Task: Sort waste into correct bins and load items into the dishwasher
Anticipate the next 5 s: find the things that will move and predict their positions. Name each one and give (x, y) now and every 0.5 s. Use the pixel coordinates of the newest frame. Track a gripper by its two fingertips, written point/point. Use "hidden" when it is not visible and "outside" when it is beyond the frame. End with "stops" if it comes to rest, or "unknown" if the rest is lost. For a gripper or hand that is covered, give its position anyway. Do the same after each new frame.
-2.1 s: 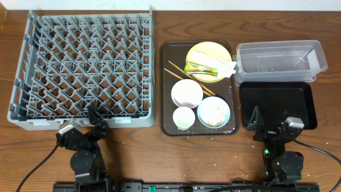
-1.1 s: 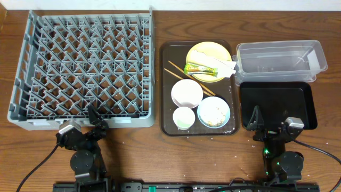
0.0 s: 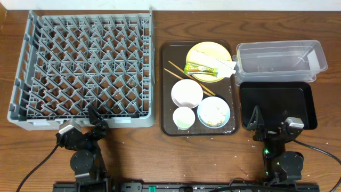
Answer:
robot's right gripper: (257, 106)/(284, 111) (257, 106)/(284, 111) (257, 106)/(284, 111) (253, 104)/(280, 104) (255, 99)/(286, 94) (240, 62)/(270, 52) (217, 38)/(241, 26) (197, 53)/(217, 36) (198, 67)/(213, 52) (200, 73)/(214, 60) (207, 68)/(209, 66)

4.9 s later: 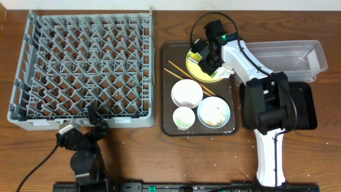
green snack wrapper: (204, 66) (206, 59) (240, 51) (276, 52) (271, 57) (269, 60) stops
white paper napkin: (214, 66) (214, 63) (240, 60) (271, 63) (274, 65) stops
robot's right gripper: (204, 70)/(210, 64) (209, 61)/(209, 61) (255, 32)/(255, 32) (280, 44)/(282, 47) (275, 36)/(286, 59) (248, 40)/(273, 49) (201, 86)/(219, 84) (195, 113)/(208, 110) (198, 119)/(208, 116) (201, 122)/(205, 120) (206, 121)/(206, 121)

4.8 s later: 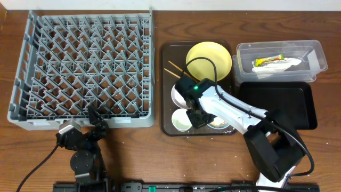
light blue bowl: (217, 113) (216, 111) (240, 93) (256, 91) (264, 91) (273, 92) (278, 92) (278, 93) (272, 89) (250, 92) (225, 104)
rice and food scraps: (217, 115) (216, 113) hidden (262, 101) (264, 107) (267, 113) stops
robot's right gripper: (205, 121)/(205, 121) (204, 118)/(204, 118) (227, 95)/(227, 95) (250, 86)/(250, 86) (260, 90)/(260, 90) (272, 91)/(272, 91) (278, 90)/(278, 90) (280, 89)/(280, 89) (280, 86)/(280, 86) (242, 85)/(242, 85) (213, 104)/(213, 104)

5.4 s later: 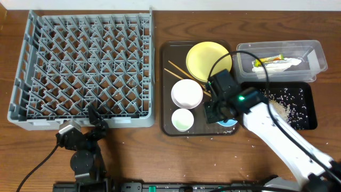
white cup: (182, 119) (182, 119) (182, 119) (182, 119) (183, 118) (185, 111) (200, 86) (197, 82) (194, 78) (190, 76) (178, 80)
robot's left gripper: (67, 121)/(89, 107) (67, 121)/(89, 107) (67, 121)/(89, 107) (67, 121)/(89, 107) (67, 121)/(89, 107) (67, 121)/(89, 107) (67, 121)/(89, 107) (79, 115)/(101, 106) (89, 102)/(110, 94) (119, 89)/(126, 76) (138, 97)/(137, 81)
robot's right gripper: (210, 113)/(210, 113) (209, 117)/(211, 116) (196, 104)/(204, 102) (185, 111)/(195, 108) (191, 120)/(191, 120) (196, 108)/(196, 108) (210, 85)/(210, 85) (205, 82)/(205, 82) (202, 78)/(202, 78) (204, 69)/(204, 69) (185, 65)/(185, 65)

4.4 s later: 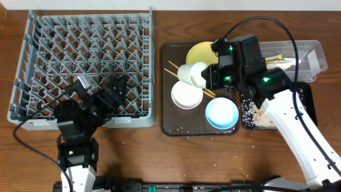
white cup: (192, 75) (180, 79) (168, 84) (156, 88) (152, 95) (151, 99) (151, 98) (147, 91) (135, 85) (122, 87) (122, 94)
robot's left gripper: (113, 85)/(124, 76) (136, 97)/(135, 80) (146, 101)/(144, 88) (149, 104)/(147, 92) (149, 105)/(147, 94) (150, 105)/(148, 97) (149, 104)/(147, 96) (147, 98)/(146, 91) (126, 93)/(129, 82) (107, 96)/(117, 82) (114, 107)/(131, 99)
robot's right gripper: (203, 73)/(203, 73) (191, 66)/(191, 66) (174, 72)/(174, 72) (160, 86)/(160, 86) (153, 96)/(153, 96) (153, 98)/(153, 98) (151, 101)/(152, 97) (179, 74)/(180, 72) (178, 75)/(182, 73) (191, 76)/(210, 70) (197, 75)/(218, 68)

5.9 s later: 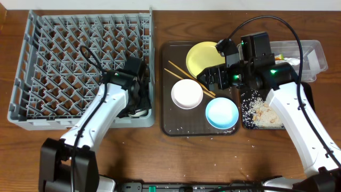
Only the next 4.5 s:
pale pink bowl: (187, 94) (187, 94) (187, 94) (187, 94) (187, 94) (187, 94) (187, 94) (191, 95) (186, 87) (145, 60)
robot's left gripper: (127, 112)/(144, 107) (125, 103)/(146, 97) (151, 97)/(170, 95) (180, 94)/(195, 95) (180, 93)/(195, 95) (168, 90)/(182, 90) (171, 93)/(180, 93) (176, 95)/(177, 95) (169, 84)/(170, 84) (127, 62)/(128, 62)
robot's right gripper: (198, 78)/(219, 72) (199, 78)/(218, 72) (215, 69)/(232, 68) (224, 71)/(243, 73) (224, 71)/(244, 73) (224, 71)/(244, 73) (224, 72)/(244, 74) (222, 74)/(246, 77) stops

